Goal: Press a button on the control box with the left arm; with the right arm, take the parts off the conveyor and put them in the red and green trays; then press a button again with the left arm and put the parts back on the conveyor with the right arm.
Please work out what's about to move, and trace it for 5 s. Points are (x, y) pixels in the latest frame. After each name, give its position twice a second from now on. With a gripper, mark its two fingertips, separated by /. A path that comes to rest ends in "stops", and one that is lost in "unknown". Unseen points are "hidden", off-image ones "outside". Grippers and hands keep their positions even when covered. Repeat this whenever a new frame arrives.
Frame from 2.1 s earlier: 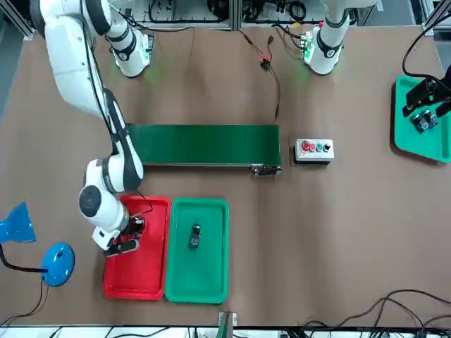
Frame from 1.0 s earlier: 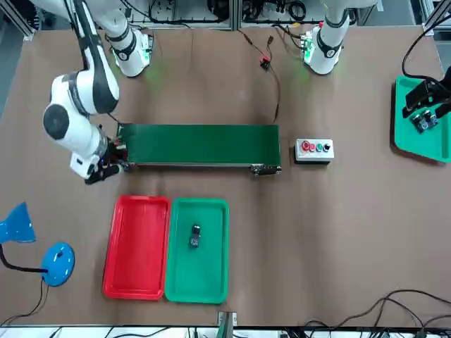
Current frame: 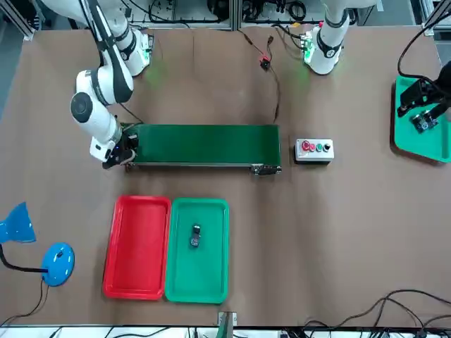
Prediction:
left gripper: (128, 146)/(137, 146) (129, 146)/(138, 146) (129, 146)/(138, 146) (128, 145)/(140, 146) (124, 144)/(139, 145) (144, 168)/(160, 171) (170, 204)/(185, 208) (187, 213)/(203, 216) (193, 223)/(209, 226) (192, 229)/(208, 231) (191, 234)/(206, 237)

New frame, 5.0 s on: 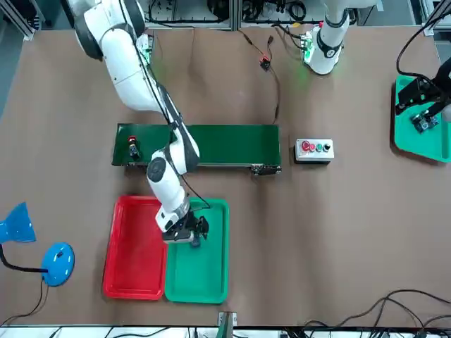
left gripper: (191, 234)/(206, 237) (190, 234)/(206, 237) (192, 234)/(205, 236) (194, 233)/(205, 234) (195, 232)/(204, 234) (194, 231)/(203, 232) (188, 216)/(197, 217) (168, 184)/(178, 185) (160, 160)/(169, 161) (166, 148)/(176, 149) (185, 145)/(194, 146)

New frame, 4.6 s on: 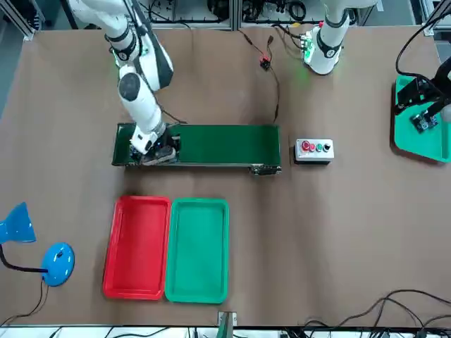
green-capped push-button part: hidden (201, 148) (203, 150) (205, 150) (206, 148) (208, 146) stops
left gripper: (168, 146)/(178, 147) (189, 145)/(198, 146) (199, 147)/(208, 147) (200, 147)/(209, 148) (202, 145)/(211, 146) (203, 144)/(215, 145) (203, 143)/(218, 143) (202, 147)/(217, 147) (173, 156)/(190, 157) (117, 168)/(130, 171) (59, 137)/(65, 143)

